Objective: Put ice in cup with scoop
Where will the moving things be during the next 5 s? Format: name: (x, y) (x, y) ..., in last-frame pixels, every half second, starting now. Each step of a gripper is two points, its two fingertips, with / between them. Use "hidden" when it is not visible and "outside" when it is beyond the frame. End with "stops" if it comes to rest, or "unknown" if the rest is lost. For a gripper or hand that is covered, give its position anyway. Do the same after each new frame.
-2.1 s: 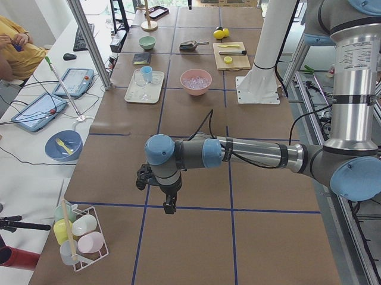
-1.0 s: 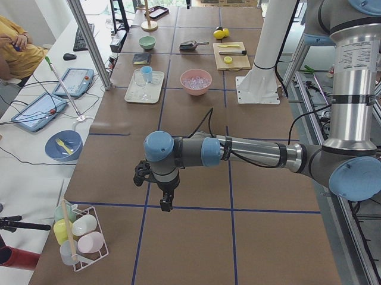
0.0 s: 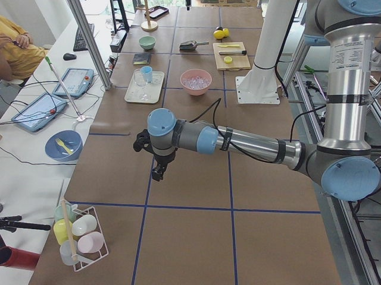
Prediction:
robot's left gripper: (161, 178)/(172, 160) (164, 149)/(180, 139) (172, 123)/(189, 121) (181, 107)/(196, 108) (186, 99)/(200, 100) stops
robot's right gripper: (190, 10)/(189, 6) (191, 13)/(189, 9) (191, 14)/(190, 10) (191, 15)/(190, 12) (192, 21)/(191, 17) (199, 27)/(198, 22) (202, 32)/(202, 27) (204, 39)/(204, 34) (206, 44)/(206, 38) (206, 47)/(206, 40) (206, 48)/(206, 41)

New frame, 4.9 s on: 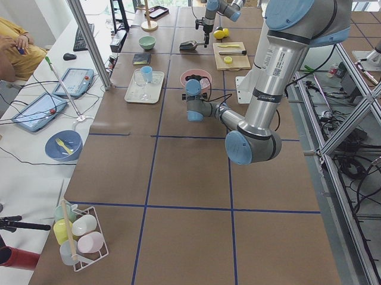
metal scoop: (190, 45) (190, 45) (190, 46) (190, 45) (190, 44) (190, 46) (191, 52) (194, 56) (200, 56) stops
robot's right gripper: (206, 47)/(206, 41) (207, 49)/(206, 43) (206, 49)/(206, 45) (206, 47)/(206, 46) (205, 42)/(205, 41) (207, 46)/(206, 45) (207, 52)/(206, 51) (211, 51)/(209, 50) (215, 46)/(212, 44) stops

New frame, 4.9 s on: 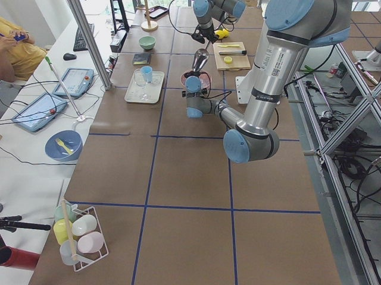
metal scoop: (201, 58) (201, 59) (200, 60) (199, 61) (199, 63) (199, 66) (198, 68) (197, 70) (196, 72) stops
robot's right gripper: (214, 43)/(212, 42) (211, 44)/(209, 43) (209, 41)/(207, 40) (209, 42)/(206, 41) (209, 45)/(206, 44) (208, 50)/(205, 49) (208, 53)/(205, 52) (207, 57)/(204, 56) (207, 58)/(204, 57) (207, 59)/(204, 58) (207, 61)/(204, 60)

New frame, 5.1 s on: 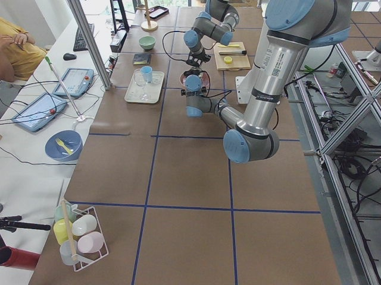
metal scoop: (195, 73) (194, 73) (194, 73) (194, 73) (194, 72) (194, 72) (194, 71) (194, 70) (194, 69) (187, 63) (179, 57)
robot's right gripper: (207, 61)/(204, 61) (207, 62)/(204, 61) (207, 65)/(205, 64) (207, 66)/(205, 66) (207, 66)/(205, 65) (208, 67)/(206, 66) (208, 66)/(206, 66) (209, 66)/(206, 65) (209, 65)/(207, 64) (206, 60)/(203, 60) (196, 53)/(194, 52)

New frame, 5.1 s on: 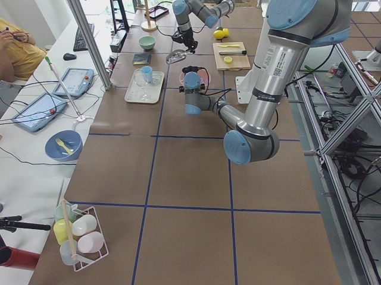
metal scoop: (177, 56) (167, 56) (156, 55) (152, 55) (153, 56) (154, 55) (154, 54) (154, 53) (154, 52) (155, 48) (159, 42)
robot's right gripper: (194, 53)/(192, 52) (179, 52)/(178, 51) (171, 51)/(170, 50) (171, 46)/(169, 45) (172, 43)/(170, 42) (171, 40)/(169, 39) (171, 37)/(169, 35) (170, 34)/(168, 32) (170, 33)/(167, 31) (169, 31)/(167, 30) (172, 32)/(170, 30)

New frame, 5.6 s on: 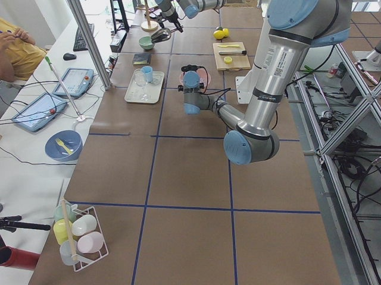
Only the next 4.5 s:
metal scoop: (163, 35) (174, 32) (184, 38) (189, 42) (191, 44) (193, 45) stops
robot's left gripper: (184, 89)/(198, 88) (182, 89)/(196, 88) (173, 94)/(188, 92) (162, 103)/(176, 99) (158, 104)/(173, 100) (157, 104)/(172, 100) (157, 104)/(172, 101) (155, 106)/(170, 102) (148, 120)/(163, 114) (144, 153)/(157, 143)
robot's right gripper: (184, 31)/(183, 30) (194, 35)/(194, 33) (203, 46)/(203, 44) (209, 49)/(209, 47) (210, 49)/(210, 48) (211, 50)/(211, 48) (211, 50)/(211, 48) (210, 51)/(210, 45) (202, 43)/(204, 37) (191, 28)/(193, 23)

